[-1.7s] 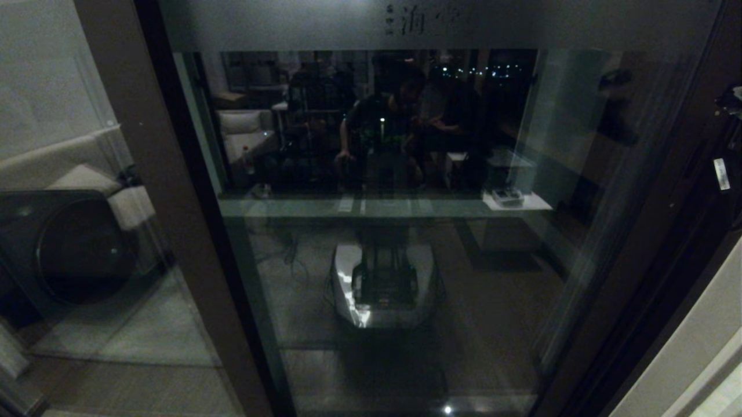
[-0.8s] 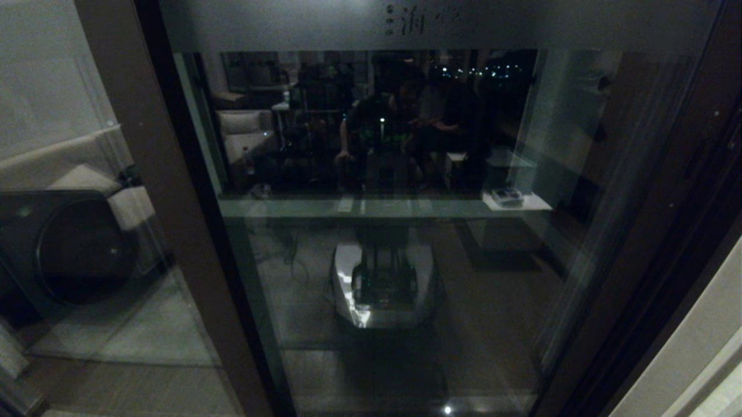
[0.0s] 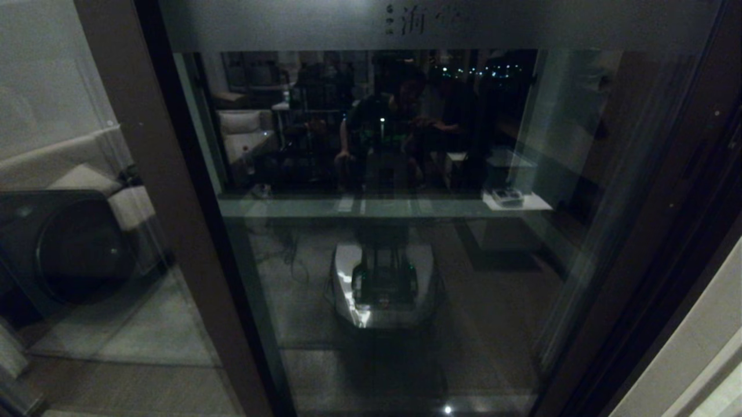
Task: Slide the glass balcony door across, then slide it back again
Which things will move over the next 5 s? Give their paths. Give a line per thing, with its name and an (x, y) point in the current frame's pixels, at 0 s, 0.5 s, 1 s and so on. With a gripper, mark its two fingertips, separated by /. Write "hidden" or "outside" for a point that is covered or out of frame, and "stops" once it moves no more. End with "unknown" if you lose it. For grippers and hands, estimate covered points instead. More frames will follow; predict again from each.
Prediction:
dark-framed sliding glass door: (417, 206) (417, 206) (417, 206) (417, 206) (417, 206) (417, 206) (418, 206) (420, 209) (424, 209) (430, 209) (434, 209)
robot's right gripper: (741, 186)/outside (739, 183)/(741, 182) (720, 167)/(722, 166) (690, 159)/(693, 158) (680, 155)/(682, 155) (677, 156)/(679, 156) (679, 157)/(682, 157) (681, 157)/(683, 157) (685, 158)/(687, 158) (690, 159)/(692, 158) (693, 158)/(696, 158)

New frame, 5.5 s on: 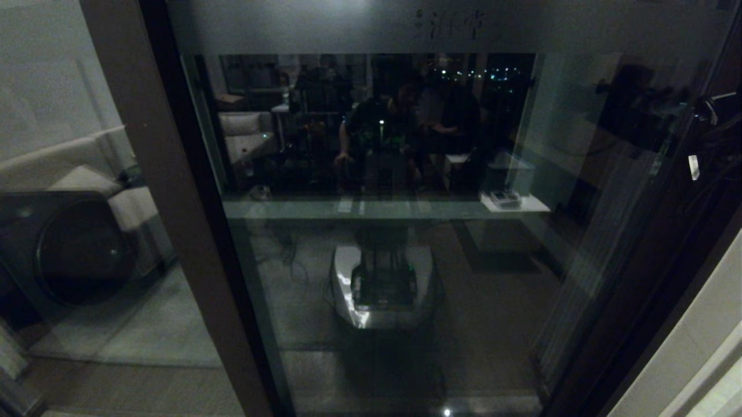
robot's right gripper: (696, 159)/(699, 158) (699, 159)/(701, 159) (698, 160)/(701, 159) (698, 158)/(700, 157) (699, 157)/(701, 157) (699, 157)/(702, 157) (703, 156)/(705, 155) (714, 152)/(716, 151) (706, 149)/(708, 148) (694, 150)/(697, 149) (691, 150)/(694, 149)

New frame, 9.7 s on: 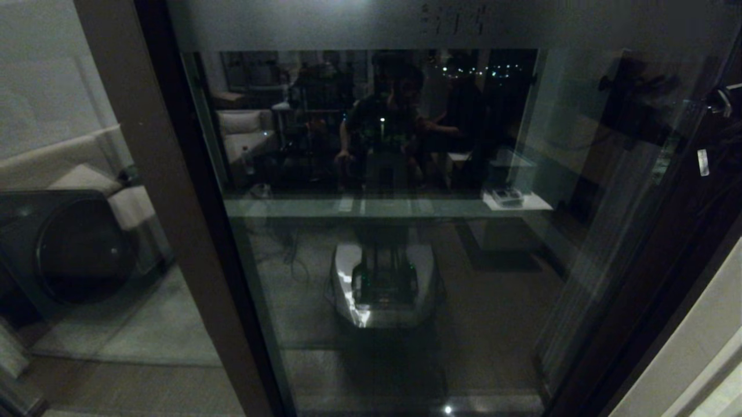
robot's right gripper: (703, 149)/(705, 149) (705, 147)/(708, 147) (703, 149)/(706, 148) (709, 151)/(712, 150) (719, 148)/(721, 148) (706, 150)/(708, 150) (703, 150)/(706, 150) stops

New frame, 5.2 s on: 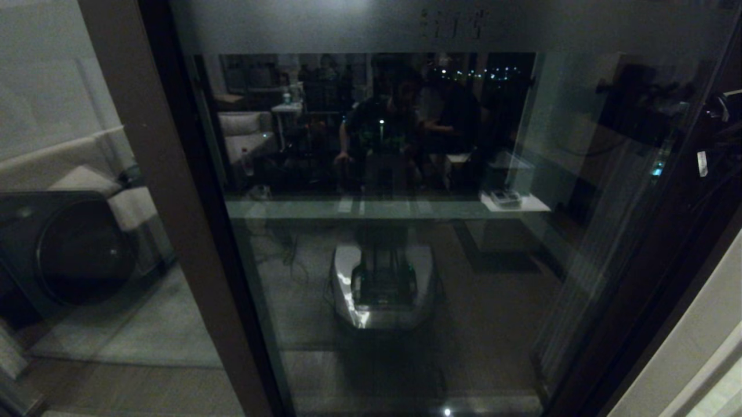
robot's right gripper: (699, 152)/(702, 152) (699, 153)/(702, 152) (699, 153)/(701, 153) (700, 154)/(702, 154) (701, 156)/(704, 155) (704, 156)/(706, 156) (706, 156)/(709, 155) (707, 155)/(709, 155) (696, 146)/(698, 146) (722, 97)/(725, 96) outside

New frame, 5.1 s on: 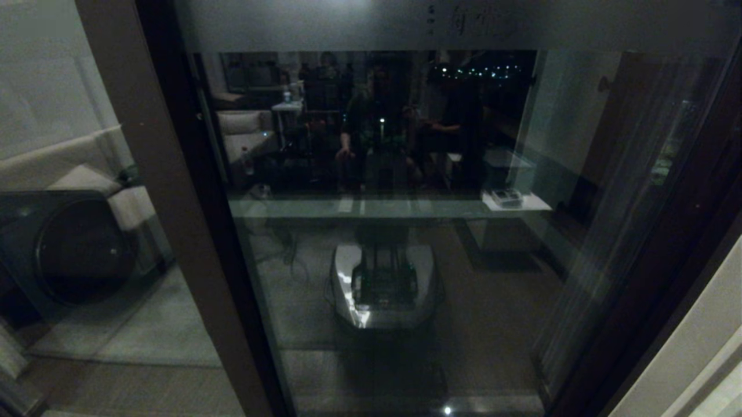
robot's right gripper: outside outside outside (724, 132)/(726, 132) (720, 148)/(722, 149) (733, 145)/(735, 145) (720, 131)/(722, 131) (714, 136)/(716, 136) (697, 138)/(699, 139) (690, 140)/(692, 141) (684, 146)/(685, 146)

